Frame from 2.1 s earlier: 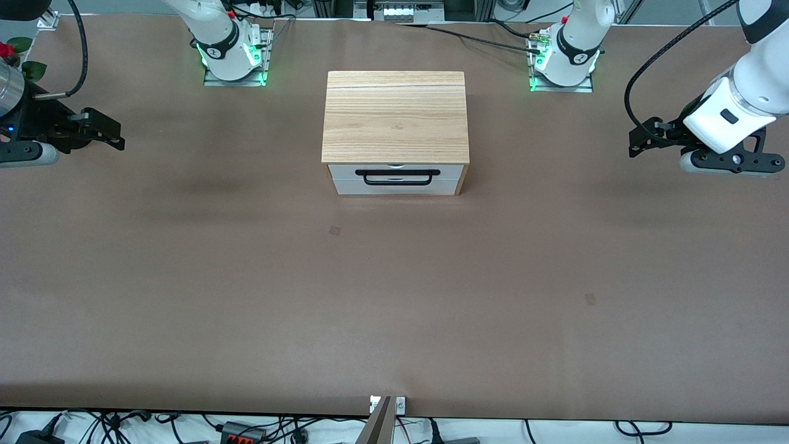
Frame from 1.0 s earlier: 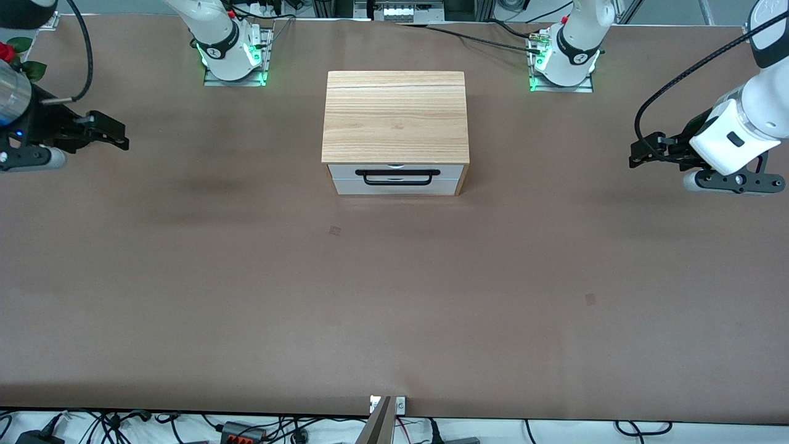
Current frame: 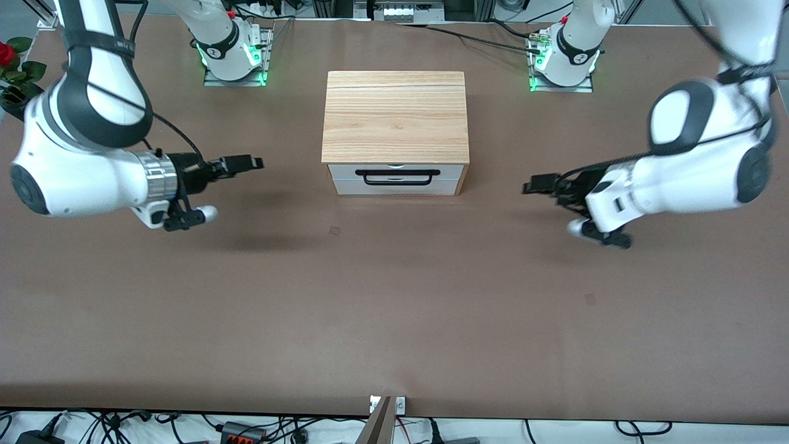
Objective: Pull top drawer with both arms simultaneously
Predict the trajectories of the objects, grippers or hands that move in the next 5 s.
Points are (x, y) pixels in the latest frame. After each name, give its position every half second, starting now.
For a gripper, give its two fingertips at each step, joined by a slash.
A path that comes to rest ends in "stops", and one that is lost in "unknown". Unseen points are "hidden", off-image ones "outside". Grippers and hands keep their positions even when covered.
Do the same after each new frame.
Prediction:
robot's left gripper: (526, 188)/(557, 199) (474, 207)/(498, 222) (441, 197)/(459, 214) (422, 188)/(439, 203) (419, 182)/(434, 196) (425, 179)/(433, 193) (420, 176)/(425, 187) (417, 171)/(420, 181) (421, 177)/(423, 183) stops
robot's right gripper: (231, 171)/(258, 163) (305, 188)/(324, 176) (357, 204)/(366, 190) (377, 190)/(380, 179) (379, 180)/(381, 173) stops

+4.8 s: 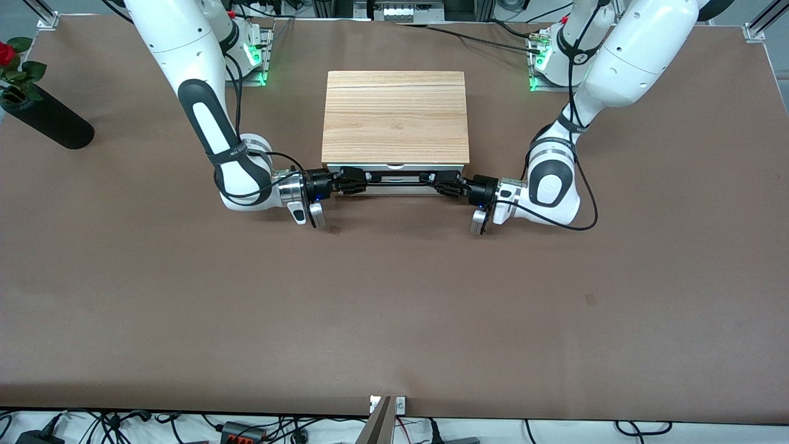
wooden drawer with white front and black handle: (396, 133) (396, 134) (396, 140) (396, 150) (395, 160) (394, 166) stops
robot's left gripper: (419, 178)/(419, 180) (419, 178)/(419, 181) (419, 185)/(419, 187) (419, 198)/(419, 200) (418, 209)/(418, 212) (418, 216)/(418, 218) (418, 217)/(419, 219) (425, 225)/(425, 233) (430, 225)/(429, 236) (438, 231)/(438, 244) (451, 240)/(455, 255)
robot's right gripper: (380, 178)/(380, 176) (379, 178)/(380, 177) (379, 184)/(380, 183) (379, 196)/(379, 195) (378, 208)/(378, 206) (378, 214)/(378, 213) (375, 218)/(375, 214) (367, 222)/(369, 211) (362, 223)/(365, 213) (297, 231)/(315, 214) (213, 242)/(244, 220)

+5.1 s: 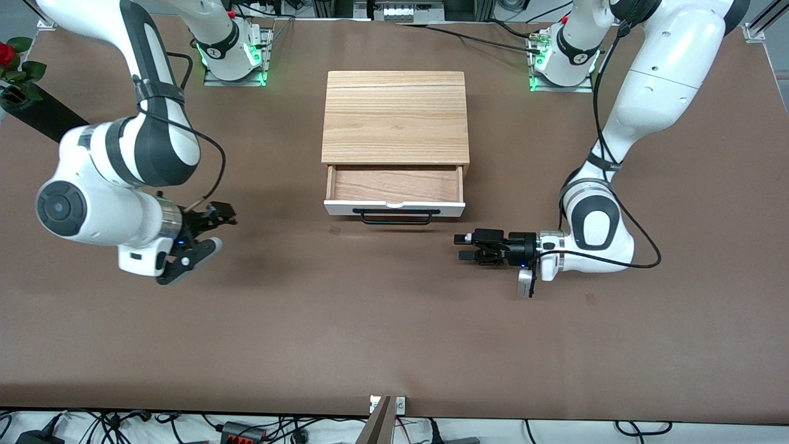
robot's left gripper: (454, 240)/(458, 255) (464, 236)/(474, 251) (486, 233)/(503, 247) (511, 221)/(533, 235) (539, 208)/(570, 219) (578, 191)/(617, 202) (622, 164)/(668, 170) (621, 145)/(666, 148) (624, 140)/(671, 141) stops
robot's right gripper: (197, 243)/(229, 221) (125, 217)/(166, 198) (67, 186)/(116, 171) (56, 148)/(106, 140) (51, 140)/(101, 142) (58, 141)/(106, 143) (54, 142)/(101, 146) (49, 142)/(97, 146) stops

